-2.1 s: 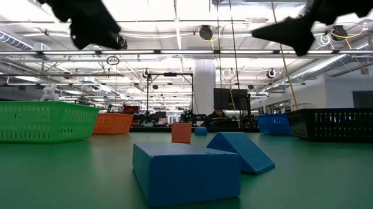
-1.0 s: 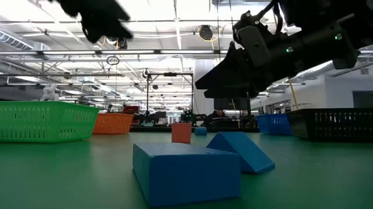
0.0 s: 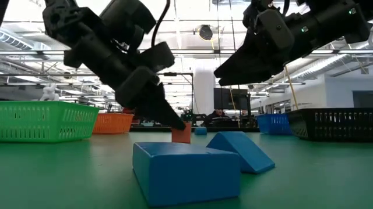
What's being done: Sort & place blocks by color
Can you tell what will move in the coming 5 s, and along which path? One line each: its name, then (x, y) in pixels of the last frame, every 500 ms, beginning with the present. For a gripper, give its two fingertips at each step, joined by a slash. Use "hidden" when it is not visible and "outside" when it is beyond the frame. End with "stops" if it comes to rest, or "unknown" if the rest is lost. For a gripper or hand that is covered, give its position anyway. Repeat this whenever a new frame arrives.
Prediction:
orange block: (181, 134) (157, 118) (132, 102) (111, 100) (105, 103) (104, 103) (103, 102) hidden hidden hidden hidden
robot's left gripper: (183, 126)/(184, 128) (183, 129)/(184, 129) (146, 89)/(147, 89) (113, 101)/(115, 101) (105, 104)/(110, 106) (104, 104)/(111, 106) (105, 101)/(108, 106) (103, 105)/(112, 106) stops
robot's right gripper: (213, 77)/(218, 85) (228, 90)/(230, 106) (263, 19)/(252, 56) outside outside outside outside outside outside outside outside

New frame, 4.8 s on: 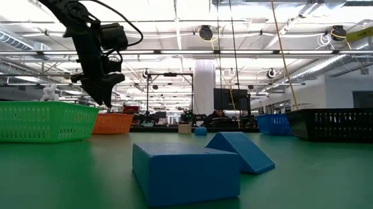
green cylinder block: hidden hidden hidden hidden hidden hidden hidden (364, 63) (307, 57) (238, 52) (168, 45)
robot's left gripper: (103, 105)/(110, 106) (103, 105)/(110, 106) (103, 105)/(110, 106) (103, 105)/(110, 106) (102, 105)/(109, 106) (102, 105)/(109, 106) (103, 105)/(110, 106) (103, 105)/(110, 106) (106, 106)/(111, 107) (109, 92)/(110, 90) (107, 69)/(112, 63)
robot's right gripper: outside outside outside outside outside outside outside outside (263, 34)/(259, 49) (224, 42)/(225, 52) (145, 34)/(150, 44)

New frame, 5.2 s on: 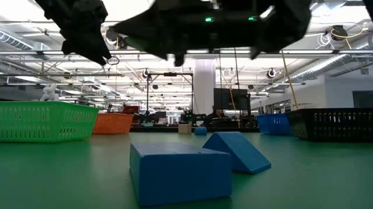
green cylinder block: (135, 42) (100, 57) (95, 60) (95, 55) hidden (239, 135) hidden hidden (212, 118) (174, 60) (148, 21)
robot's left gripper: (106, 65)/(111, 59) (105, 62)/(109, 55) (106, 61)/(110, 54) (110, 57)/(114, 50) (107, 59)/(111, 52) (95, 60)/(96, 52) (100, 55)/(101, 46) (100, 55)/(101, 46) (100, 55)/(101, 46) (123, 34)/(124, 19) (147, 26)/(149, 6)
robot's right gripper: (116, 31)/(123, 41) (71, 42)/(83, 51) (79, 54)/(90, 62) (77, 38)/(88, 51) (63, 41)/(81, 55) (176, 100)/(182, 100) (227, 120)/(235, 130) (225, 145)/(230, 144) (215, 140)/(218, 140) (158, 41)/(162, 43) (140, 18)/(145, 18)

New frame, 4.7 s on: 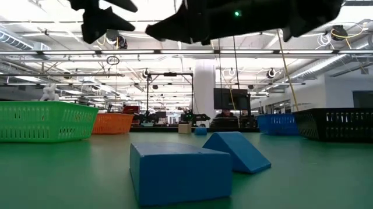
green cylinder block: (155, 31) (143, 15) (143, 19) (65, 67) hidden hidden hidden hidden hidden hidden hidden
blue triangular block: (234, 153) (234, 153) (234, 153) (234, 153) (234, 153) (232, 153) (230, 153) (227, 154) (214, 148) (207, 105) (236, 82)
robot's left gripper: (135, 29)/(137, 11) (152, 23)/(155, 3) (154, 20)/(155, 14) (76, 81)/(78, 78) (33, 98)/(37, 96) (28, 99)/(34, 94) (31, 99)/(34, 94) (46, 96)/(45, 88) (46, 96)/(46, 88) (52, 94)/(52, 85) (97, 67)/(97, 44)
robot's right gripper: (148, 31)/(153, 32) (137, 14)/(143, 13) (140, 16)/(151, 15) (185, 37)/(192, 59) (225, 52)/(217, 79) (224, 41)/(234, 77) (230, 119)/(235, 143) (218, 163)/(219, 152) (208, 161)/(216, 157) (196, 129)/(203, 130) (242, 47)/(246, 49)

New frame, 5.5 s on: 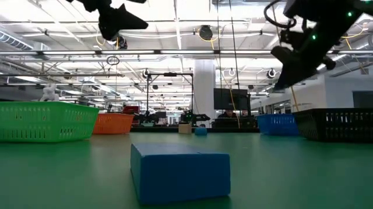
blue triangular block: (281, 86) (247, 63) (258, 55) (305, 71) hidden hidden hidden hidden hidden hidden hidden
robot's left gripper: (148, 26)/(145, 1) (156, 50)/(161, 39) (177, 58)/(180, 59) (178, 57)/(181, 58) (178, 56)/(182, 56) (177, 61)/(182, 60) (185, 87)/(193, 87) (176, 85)/(186, 81) (167, 56)/(175, 46) (159, 59)/(167, 49) (156, 63)/(164, 53)
robot's right gripper: (278, 86)/(284, 86) (245, 60)/(248, 65) (255, 46)/(257, 58) (299, 65)/(306, 76) (354, 92)/(362, 97) (333, 83)/(349, 95) (257, 31)/(262, 51) (220, 54)/(229, 63) (198, 85)/(210, 91) (193, 104)/(208, 108) (184, 119)/(200, 125)

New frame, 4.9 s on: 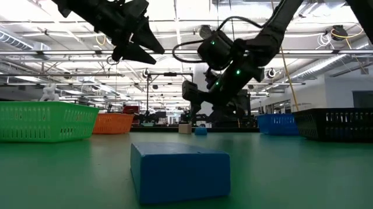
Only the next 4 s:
small blue block: (200, 131) (203, 131) (203, 131) (203, 131) (206, 131) (235, 97) (314, 73) hidden hidden
robot's left gripper: (157, 63)/(164, 53) (156, 63)/(163, 53) (155, 64)/(162, 56) (155, 64)/(162, 55) (155, 64)/(162, 55) (155, 64)/(162, 55) (153, 66)/(161, 60) stops
robot's right gripper: (189, 116)/(204, 122) (185, 120)/(201, 125) (191, 123)/(207, 125) (195, 131)/(210, 131) (202, 135)/(208, 135) (228, 99)/(232, 101) (310, 75)/(315, 79) (349, 97)/(356, 100) (341, 85)/(353, 98)

